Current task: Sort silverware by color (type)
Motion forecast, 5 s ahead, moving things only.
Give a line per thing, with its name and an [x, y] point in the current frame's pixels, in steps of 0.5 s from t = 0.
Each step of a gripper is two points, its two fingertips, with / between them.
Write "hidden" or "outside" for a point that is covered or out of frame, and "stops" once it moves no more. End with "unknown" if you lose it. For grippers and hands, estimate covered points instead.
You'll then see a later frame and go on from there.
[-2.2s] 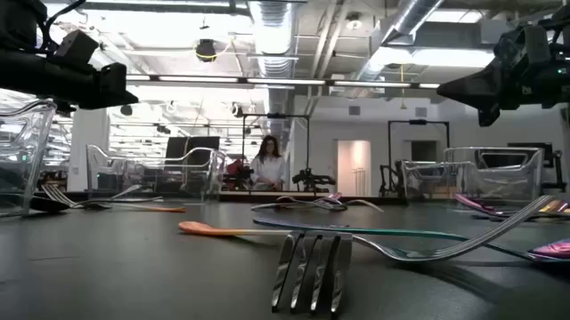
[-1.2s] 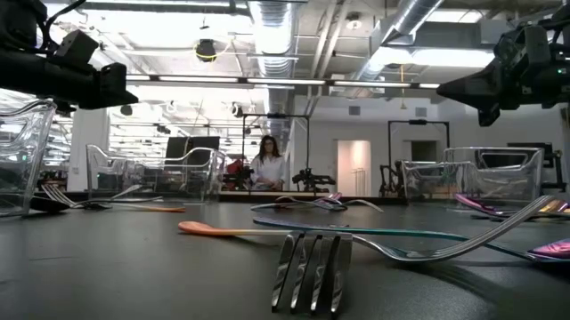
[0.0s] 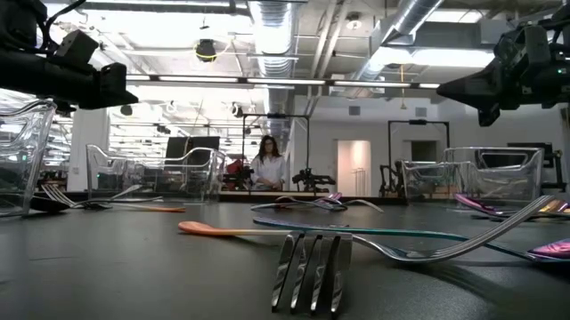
clear plastic bin: [493, 178] [493, 178] [493, 178] [493, 178] [493, 178] [516, 176] [516, 176] [516, 176] [495, 178] stops
robot's left gripper: [137, 102]/[137, 102] [137, 102]/[137, 102] [137, 102]/[137, 102] [147, 64]/[147, 64] [158, 62]/[158, 62] [175, 88]/[175, 88] [176, 94]/[176, 94] [175, 96]/[176, 96] [175, 93]/[176, 93] [174, 100]/[175, 99] [170, 104]/[174, 103]
robot's right gripper: [440, 94]/[440, 95] [440, 94]/[440, 95] [440, 83]/[440, 83] [443, 54]/[442, 55] [427, 117]/[428, 122] [414, 132]/[419, 137] [473, 113]/[476, 119] [514, 184]/[522, 183] [478, 183]/[491, 181] [466, 189]/[481, 189] [472, 223]/[484, 220]

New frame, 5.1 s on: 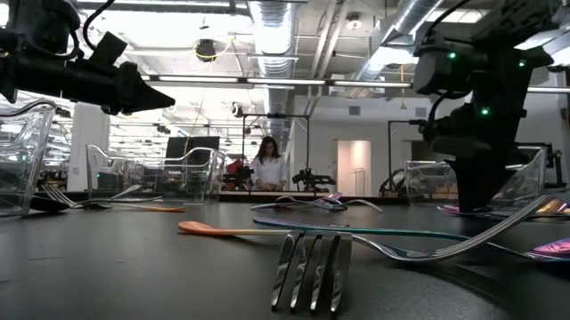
iridescent spoon: [481, 212] [454, 154] [437, 107] [454, 126] [473, 179] [481, 200] stops
robot's right gripper: [470, 220]/[479, 219] [423, 147]/[423, 147] [424, 88]/[424, 88] [454, 116]/[457, 115] [401, 126]/[411, 128] [346, 158]/[354, 160] [347, 204]/[356, 204] [353, 208]/[357, 208] [352, 174]/[352, 174] [353, 165]/[357, 165] [351, 223]/[360, 219]

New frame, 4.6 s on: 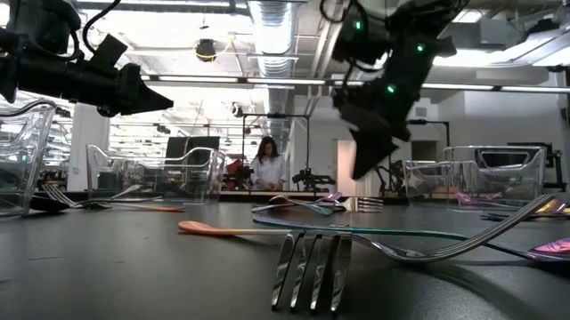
orange-handled fork: [337, 204] [335, 204] [319, 144] [256, 89] [219, 75] [216, 74] [181, 89] [163, 119] [158, 145] [156, 169] [153, 193]
light-blue-handled spoon: [299, 204] [299, 204] [242, 205] [200, 206] stops
robot's left gripper: [168, 107]/[173, 105] [168, 108]/[173, 107] [173, 102]/[176, 100] [185, 77]/[184, 67] [209, 74]/[207, 60] [227, 69]/[227, 64] [179, 109]/[179, 109] [168, 123]/[168, 123] [164, 124]/[172, 131] [194, 136]/[199, 136] [186, 191]/[185, 189]
robot's right gripper: [354, 180]/[360, 179] [353, 225]/[360, 221] [343, 149]/[343, 149] [251, 87]/[251, 87] [219, 86]/[219, 87] [217, 83]/[218, 84] [235, 130]/[247, 136] [229, 121]/[241, 130] [229, 130]/[242, 139] [233, 138]/[244, 146] [242, 158]/[252, 166]

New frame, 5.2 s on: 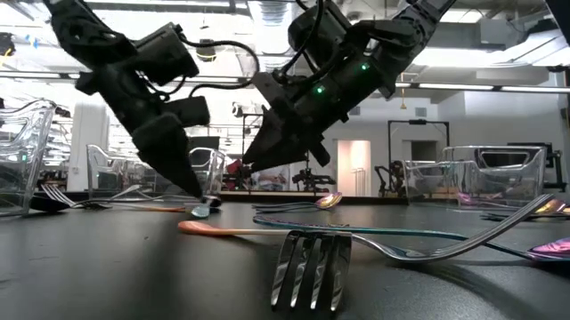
light-blue-handled spoon: [206, 206] [256, 207] [278, 206] stops
robot's left gripper: [200, 198]/[199, 197] [262, 200]/[266, 201] [264, 154]/[268, 155] [207, 137]/[214, 137] [190, 107]/[191, 100] [200, 123]/[202, 120] [189, 163]/[192, 163] [184, 171]/[185, 172] [233, 145]/[241, 147] [237, 153]/[246, 157] [237, 158]/[246, 162]
robot's right gripper: [245, 161]/[255, 169] [299, 154]/[308, 157] [320, 152]/[330, 155] [291, 180]/[299, 186] [303, 173]/[306, 180] [367, 181]/[354, 187] [361, 111]/[328, 127] [477, 173]/[446, 176] outside outside outside

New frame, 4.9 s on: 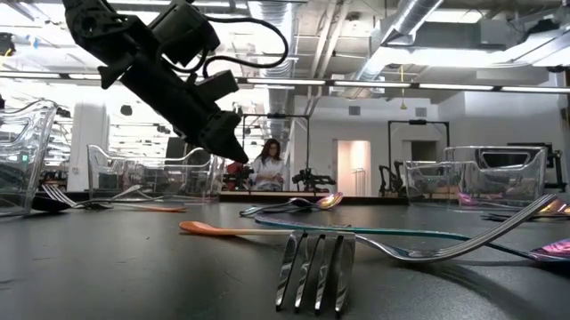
dark metal fork: hidden hidden hidden [327, 65] [306, 63] [285, 60] [176, 55] [71, 58] hidden hidden hidden
clear plastic bin: [16, 160] [16, 160] [16, 160] [16, 160] [16, 160] [16, 160] [16, 160] [3, 149] stops
robot's left gripper: [237, 158]/[246, 162] [232, 172]/[240, 174] [241, 125]/[249, 121] [271, 92]/[275, 79] [296, 79]/[299, 68] [292, 84]/[292, 84] [175, 81]/[174, 80] [53, 76]/[52, 73] outside outside outside
robot's right gripper: outside outside [407, 112]/[407, 113] [305, 39]/[305, 39] [284, 40]/[284, 40] [283, 42]/[284, 46] [290, 70]/[299, 80] [293, 86]/[303, 95] [295, 95]/[305, 103] stops

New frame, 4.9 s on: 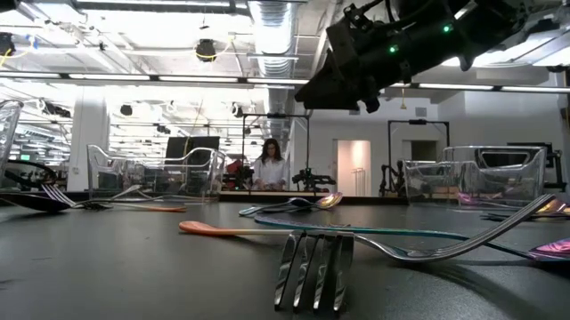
iridescent spoon with green handle: [301, 204] [301, 204] [301, 204] [301, 204] [301, 204] [301, 204] [301, 204] [301, 204] [301, 204] [291, 198] [325, 159]
robot's left gripper: outside outside [156, 67]/[157, 54] [213, 68]/[217, 60] [228, 96]/[232, 88] [220, 118]/[224, 114] [220, 118]/[227, 115] [217, 122]/[224, 119] [206, 125]/[216, 123] [204, 125]/[214, 124] [199, 131]/[209, 129]
robot's right gripper: [296, 99]/[306, 106] [293, 97]/[300, 107] [307, 123]/[314, 131] [326, 143]/[330, 148] [306, 177]/[308, 176] [307, 199]/[305, 197] [319, 197]/[315, 196] [321, 180]/[325, 180] [335, 191]/[342, 197] [328, 198]/[329, 199] [359, 143]/[359, 143]

